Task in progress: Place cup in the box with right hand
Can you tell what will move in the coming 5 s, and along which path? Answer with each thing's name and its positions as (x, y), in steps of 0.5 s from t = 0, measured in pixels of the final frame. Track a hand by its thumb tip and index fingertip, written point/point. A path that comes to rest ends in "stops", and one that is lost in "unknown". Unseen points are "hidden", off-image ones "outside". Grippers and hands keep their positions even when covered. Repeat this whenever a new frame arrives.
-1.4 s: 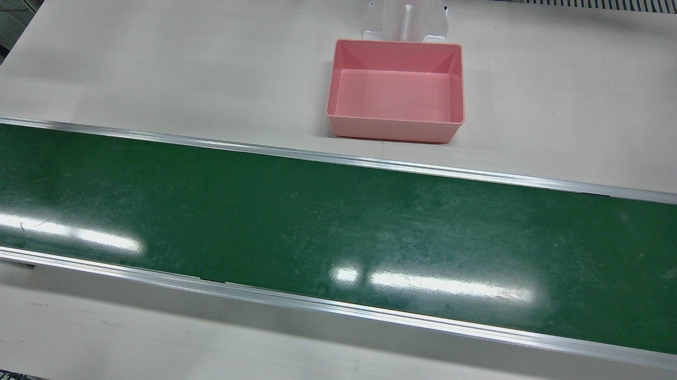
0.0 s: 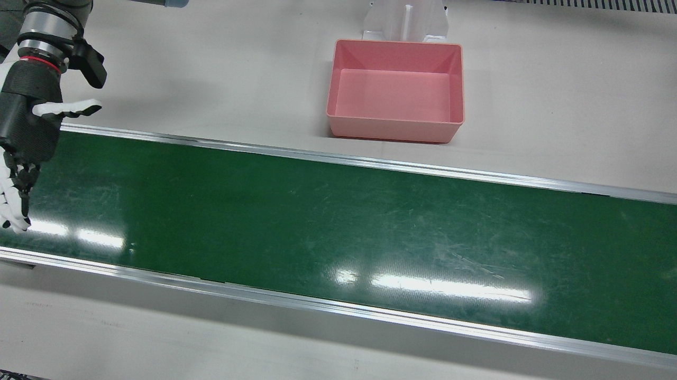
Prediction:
light blue plastic cup: hidden hidden (660, 264) (613, 257) (564, 249) (513, 242) (461, 234) (410, 227) (359, 220) (311, 214) (265, 208)
white and black robot hand: (100, 105)/(25, 228) (129, 119)/(51, 234) (156, 133)/(75, 239) (169, 140)/(93, 249) (183, 145)/(112, 254) (198, 147)/(131, 251) (212, 149)/(151, 248) (216, 154)/(156, 250) (216, 160)/(156, 254) (220, 161)/(163, 255) (228, 160)/(173, 253)

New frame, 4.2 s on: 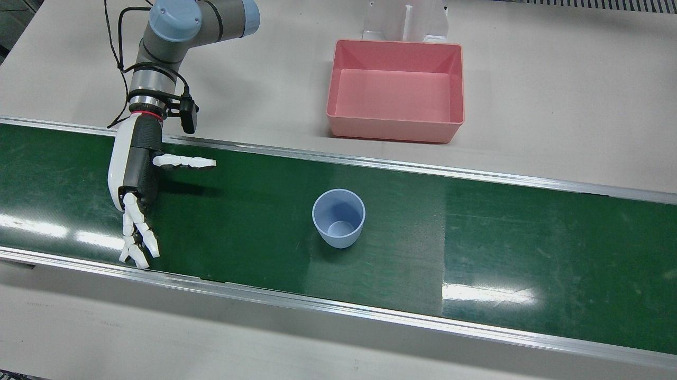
light blue plastic cup: (338, 217) (293, 212) (251, 205) (218, 197) (185, 189) (180, 148) (210, 63) (284, 39) (366, 35) (373, 49) (379, 63)
white and black robot hand: (216, 163)/(157, 255) (223, 161)/(167, 254) (226, 161)/(175, 250) (218, 168)/(180, 241) (211, 174)/(185, 231) (219, 140)/(203, 191) (247, 55)/(239, 113) (308, 25)/(311, 82) (371, 13)/(386, 68) (347, 9)/(362, 68) (323, 5)/(338, 69)

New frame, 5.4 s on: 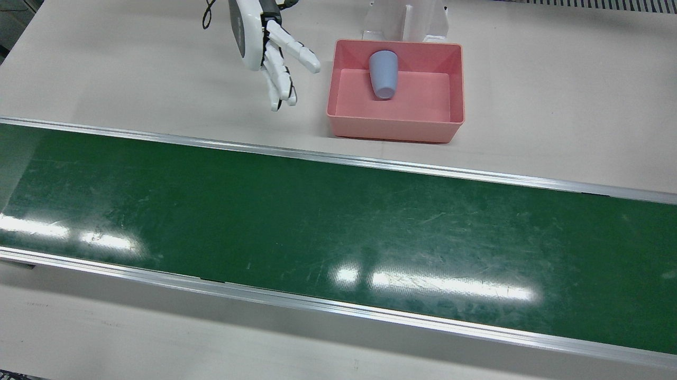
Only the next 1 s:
light blue plastic cup: (384, 74) (398, 76) (410, 78)

